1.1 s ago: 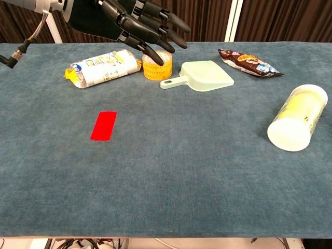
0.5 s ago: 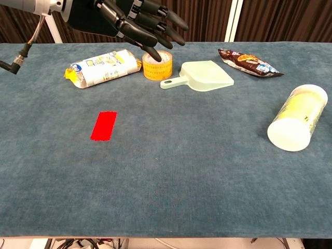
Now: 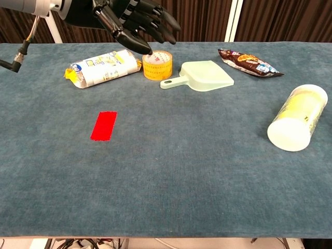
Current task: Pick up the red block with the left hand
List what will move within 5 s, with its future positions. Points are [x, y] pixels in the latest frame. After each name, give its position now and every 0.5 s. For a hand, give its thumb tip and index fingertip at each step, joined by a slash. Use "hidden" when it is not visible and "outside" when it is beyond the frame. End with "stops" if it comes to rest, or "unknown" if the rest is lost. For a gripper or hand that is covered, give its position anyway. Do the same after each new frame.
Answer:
black five-fingered robot hand: [150, 52]/[179, 29] [116, 53]/[140, 25] [106, 69]/[122, 54] [111, 93]/[122, 84] [111, 108]/[119, 103] [110, 111]/[117, 107] [111, 115]/[117, 111] [112, 116]/[117, 113] [110, 115]/[115, 112] [109, 114]/[113, 112] [101, 111]/[105, 110]

